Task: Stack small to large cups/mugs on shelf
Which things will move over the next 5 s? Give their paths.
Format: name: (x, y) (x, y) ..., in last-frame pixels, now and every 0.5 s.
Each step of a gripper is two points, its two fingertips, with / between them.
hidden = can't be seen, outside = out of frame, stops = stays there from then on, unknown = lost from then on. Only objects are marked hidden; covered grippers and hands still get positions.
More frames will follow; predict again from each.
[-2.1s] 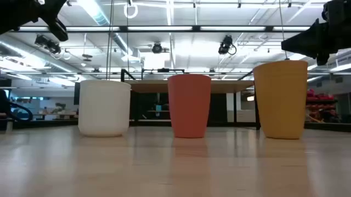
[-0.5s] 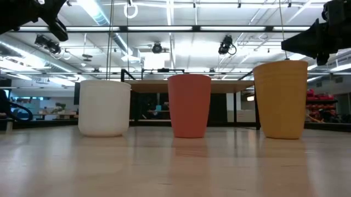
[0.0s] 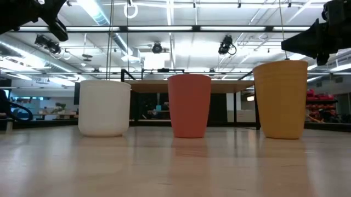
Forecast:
robot's left gripper: outside outside outside outside outside (89, 2)/outside (91, 20)/(92, 16) (82, 26)/(83, 23) stops
robot's right gripper: (282, 45)/(282, 49) (282, 45)/(282, 49) (282, 45)/(282, 49) (281, 38)/(281, 44) (281, 37)/(281, 43) (283, 4)/(283, 11) (286, 7)/(286, 13) outside/(311, 6) outside/(331, 3) (292, 38)/(295, 42) (284, 61)/(288, 65)

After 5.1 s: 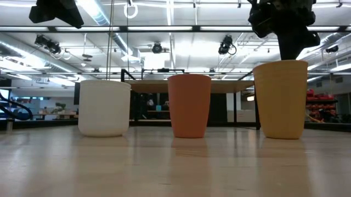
yellow cup: (281, 99) (282, 99) (283, 99) (282, 95) (276, 70) (251, 35) (227, 47) (222, 57) (223, 57) (226, 58) (234, 60)
robot's right gripper: (284, 63)/(288, 66) (283, 73)/(286, 75) (288, 83)/(291, 86) (289, 84)/(290, 84) (281, 60)/(281, 60) (253, 27)/(253, 27) (233, 44)/(233, 44) (231, 52)/(231, 52) (231, 52)/(231, 52) (231, 52)/(231, 52) (243, 55)/(243, 55)

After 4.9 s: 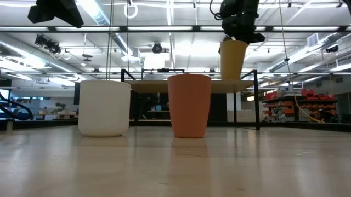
robot's left gripper: (81, 27)/(82, 25) (81, 27)/(82, 25) (81, 27)/(82, 25) (81, 27)/(82, 25) (81, 27)/(82, 25) (81, 27)/(82, 25) (81, 27)/(83, 25) (78, 36)/(80, 33) (80, 47)/(82, 45) (77, 49)/(79, 47) (64, 53)/(66, 52)
robot's right gripper: (239, 55)/(239, 55) (244, 55)/(244, 56) (243, 55)/(245, 56) (239, 49)/(242, 50) (249, 31)/(252, 32) outside/(272, 2) (321, 44)/(325, 47) (299, 73)/(303, 77) (240, 56)/(242, 59) (218, 70)/(222, 74) (202, 72)/(207, 77)

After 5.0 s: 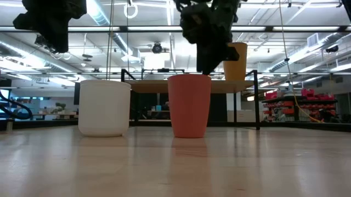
coral red cup: (189, 106) (189, 106) (189, 106) (190, 106) (191, 106) (194, 94) (196, 76) (197, 43) (200, 50) (198, 58) (199, 61)
robot's right gripper: (202, 72)/(207, 77) (202, 81)/(207, 85) (201, 80)/(205, 84) (201, 80)/(205, 84) (203, 89)/(208, 93) (206, 90)/(207, 90) (206, 67)/(206, 67) (205, 37)/(206, 37) (207, 45)/(207, 45) (205, 58)/(205, 58) (204, 52)/(205, 52)

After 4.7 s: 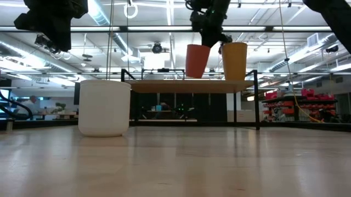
coral red cup: (197, 61) (201, 61) (202, 61) (203, 62) (205, 63) (205, 65) (204, 64) (204, 64) (203, 64) stops

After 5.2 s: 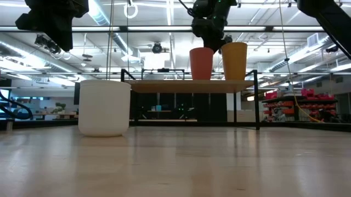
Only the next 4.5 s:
robot's left gripper: (68, 51)/(71, 50) (68, 51)/(71, 50) (68, 51)/(71, 50) (68, 51)/(71, 50) (67, 48)/(70, 47) (67, 63)/(69, 62) (92, 68)/(95, 67) (97, 78)/(100, 76) (98, 79)/(101, 78) (91, 89)/(96, 87)
robot's right gripper: (205, 58)/(207, 60) (212, 36)/(214, 38) outside (290, 11)/(292, 15) (296, 49)/(299, 54) (297, 57)/(300, 63) (293, 52)/(296, 59) (292, 51)/(294, 58) (291, 50)/(293, 57) (289, 48)/(292, 55)

